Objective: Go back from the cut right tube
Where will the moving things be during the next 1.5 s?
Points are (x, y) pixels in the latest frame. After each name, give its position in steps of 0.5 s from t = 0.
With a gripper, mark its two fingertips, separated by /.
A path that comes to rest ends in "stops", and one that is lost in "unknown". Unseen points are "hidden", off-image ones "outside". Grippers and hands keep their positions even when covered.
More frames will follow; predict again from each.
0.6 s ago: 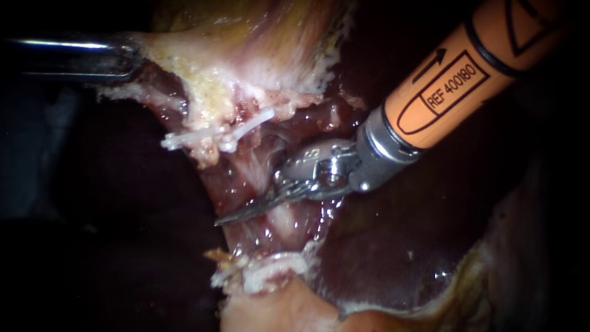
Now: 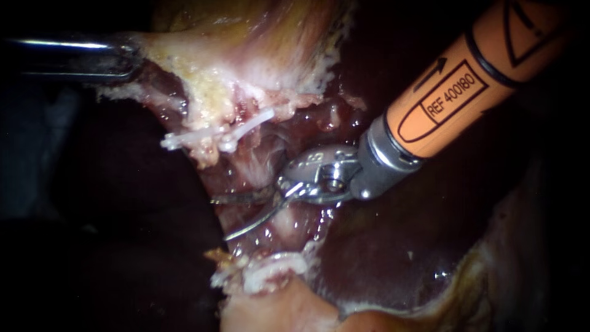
gallbladder: (238, 61) (238, 61) (244, 61) (254, 60)
left gripper: (144, 47)/(142, 70) (143, 46)/(141, 70) (151, 47)/(149, 70) (166, 49)/(163, 71)
right gripper: (209, 201)/(224, 240) (272, 186)/(282, 234) (329, 169)/(335, 225) (361, 158)/(366, 215)

